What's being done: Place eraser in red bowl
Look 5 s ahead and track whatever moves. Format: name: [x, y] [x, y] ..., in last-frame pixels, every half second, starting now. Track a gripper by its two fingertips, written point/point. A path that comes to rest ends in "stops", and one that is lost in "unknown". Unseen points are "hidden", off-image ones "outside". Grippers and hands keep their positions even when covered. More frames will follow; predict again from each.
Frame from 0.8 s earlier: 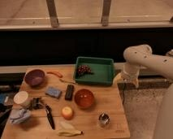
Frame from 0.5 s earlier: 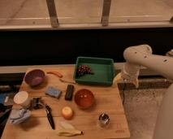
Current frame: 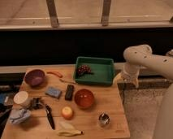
robot's right gripper: [115, 84]/[134, 86] [115, 84]/[134, 86] [115, 84]/[134, 86] [113, 84]/[133, 85] [98, 79]/[116, 77] [84, 80]/[102, 75] [85, 80]/[103, 75] [77, 80]/[94, 73] [61, 81]/[77, 72] [61, 81]/[77, 72] [60, 90]/[76, 83]

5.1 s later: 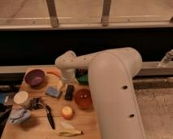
black eraser: [69, 92] [69, 92] [70, 93] [71, 93] [70, 90] [70, 88] [75, 89] [81, 89] [83, 94] [84, 97] [85, 97]
blue sponge: [54, 92] [54, 92] [55, 92] [60, 92] [56, 96] [54, 99] stops
robot's right gripper: [60, 91]/[76, 85] [58, 96]/[73, 89] [61, 96]/[76, 90] [67, 95]/[73, 92] [69, 92]/[70, 92] [68, 85]/[69, 85] [73, 76]/[74, 76] [82, 83]/[83, 82] [80, 91]/[85, 90] [77, 95]/[90, 91] [76, 94]/[89, 90]

